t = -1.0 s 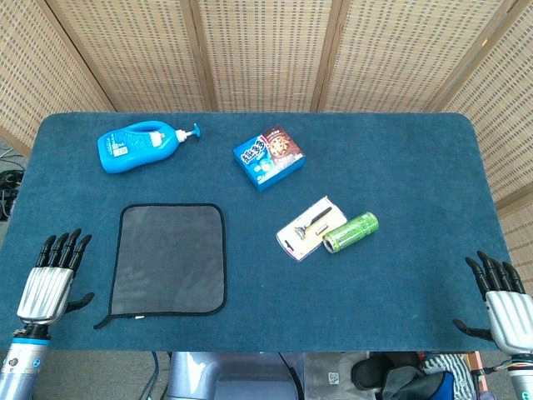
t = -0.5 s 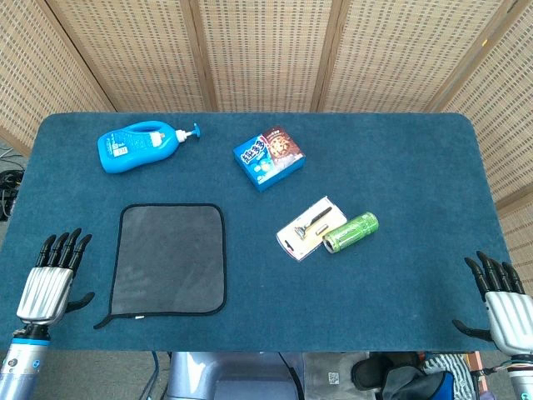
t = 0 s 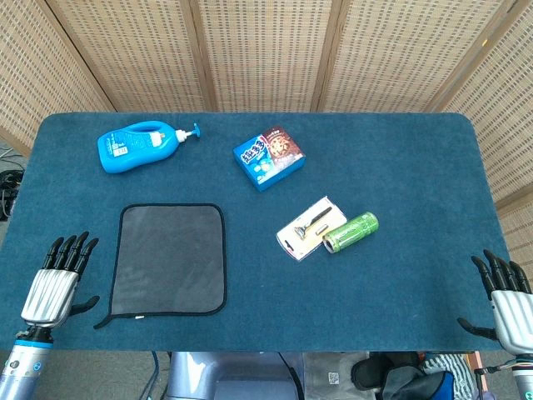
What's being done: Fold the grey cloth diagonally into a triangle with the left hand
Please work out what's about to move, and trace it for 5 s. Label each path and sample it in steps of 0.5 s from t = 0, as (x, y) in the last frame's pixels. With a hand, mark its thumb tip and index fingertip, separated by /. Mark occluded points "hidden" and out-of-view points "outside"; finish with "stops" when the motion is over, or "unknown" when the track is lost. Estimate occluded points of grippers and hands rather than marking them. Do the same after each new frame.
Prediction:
grey cloth with green underside: (169, 259) (169, 259) (169, 259) (169, 259) (169, 259) (169, 259) (169, 259) (170, 259) (170, 258) (174, 255) (179, 251)
left robot hand: (98, 298)/(97, 239) (100, 311)/(107, 252) (97, 320)/(109, 275) (108, 320)/(117, 282) (112, 318)/(125, 281) (117, 317)/(131, 280) (118, 312)/(131, 283) (121, 308)/(125, 297) (119, 301)/(121, 293) (127, 281)/(129, 273) (144, 258)/(148, 248)

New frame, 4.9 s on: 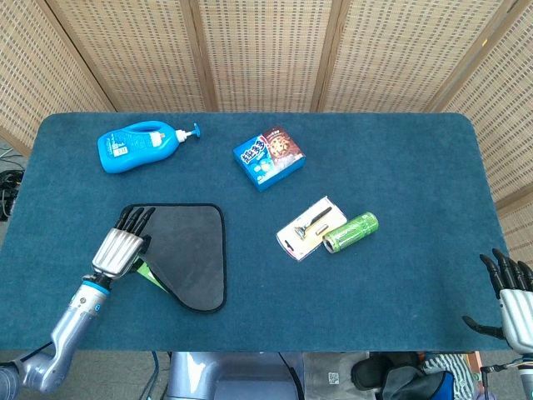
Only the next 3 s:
grey cloth with green underside: (178, 252) (181, 248) (184, 244) (187, 241) stops
left robot hand: (141, 260)/(144, 251) (159, 248)/(164, 237) (175, 234)/(181, 222) (186, 223)/(191, 213) (193, 218)/(200, 208) (191, 217)/(210, 183) (180, 219)/(196, 177)

